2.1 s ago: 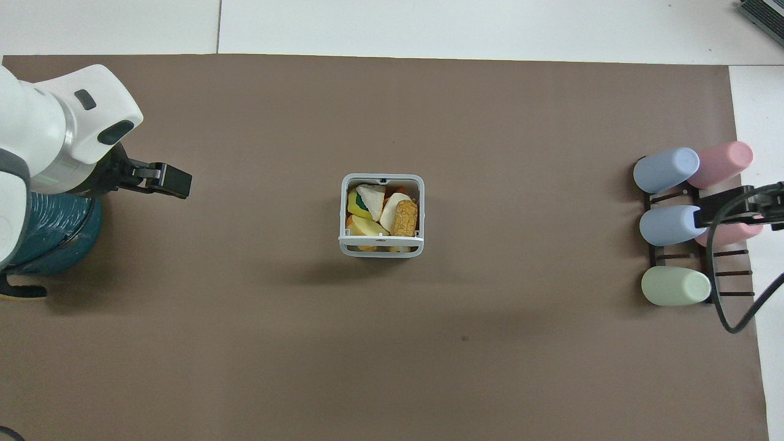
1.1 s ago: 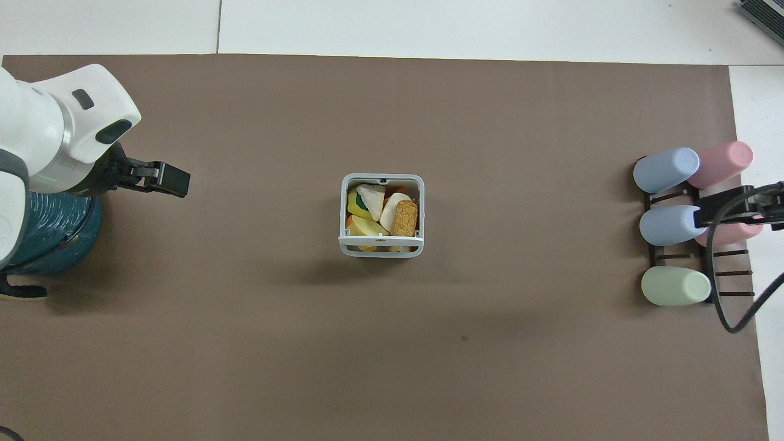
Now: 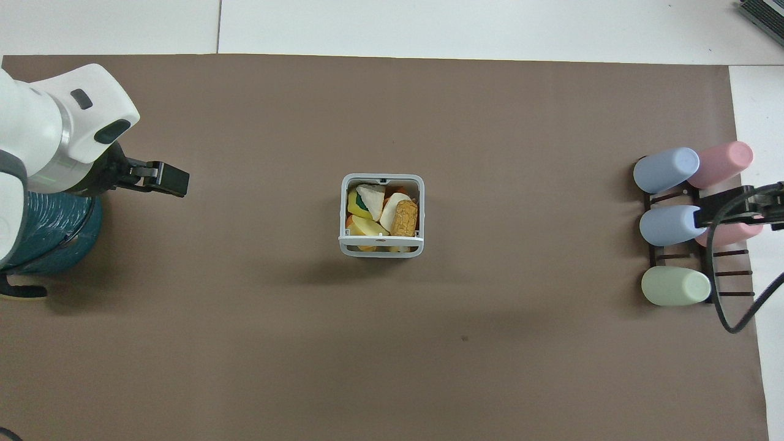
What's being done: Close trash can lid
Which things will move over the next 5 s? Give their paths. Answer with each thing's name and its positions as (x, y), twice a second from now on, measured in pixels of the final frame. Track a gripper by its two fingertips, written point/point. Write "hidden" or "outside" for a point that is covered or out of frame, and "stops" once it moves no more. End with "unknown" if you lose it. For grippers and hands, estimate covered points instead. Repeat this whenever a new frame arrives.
robot's left gripper: (179, 188)/(115, 181) (160, 184)/(96, 180) (108, 177)/(39, 178) (103, 178)/(33, 178) (148, 184)/(80, 178) (190, 190)/(123, 185) (167, 185)/(100, 182) (165, 184)/(97, 181) (157, 182)/(89, 180) (175, 186)/(108, 182) (290, 222)/(232, 223)

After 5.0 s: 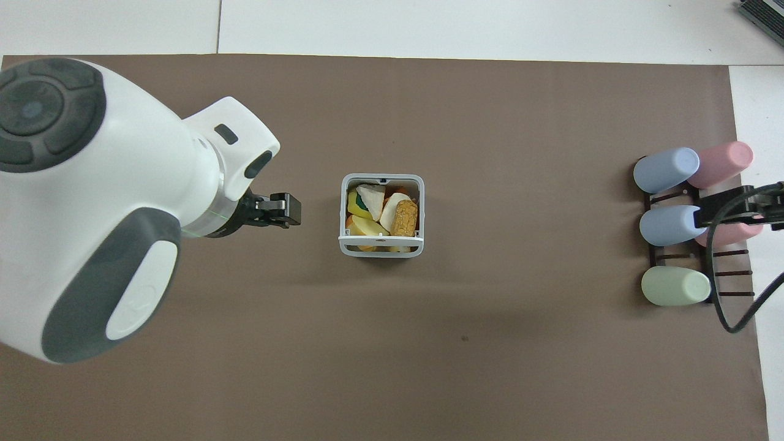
white trash can lid: (382, 241) (382, 241) (382, 241) (382, 236) (382, 227) (382, 218) stops
robot's left gripper: (287, 219)/(226, 221) (342, 258)/(329, 259) (360, 252)/(359, 252) (373, 235)/(372, 235) (381, 216)/(381, 217) (385, 207)/(385, 207) (380, 197)/(379, 197) (380, 193)/(379, 193) (377, 190)/(376, 190) (298, 156)/(298, 156) (162, 150)/(161, 150)

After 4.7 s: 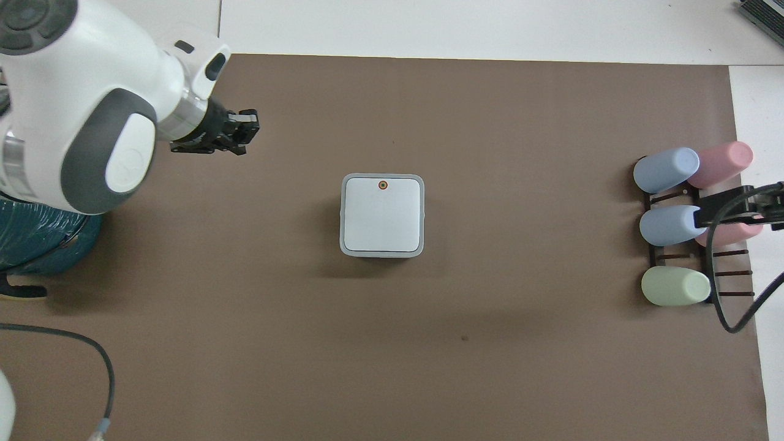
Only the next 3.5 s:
robot's left gripper: (239, 146)/(238, 146) (134, 155)/(133, 155) (66, 166)/(65, 166) (70, 175)/(18, 175) (73, 174)/(1, 172) (80, 176)/(8, 170) (94, 175)/(22, 168) (91, 175)/(19, 168)

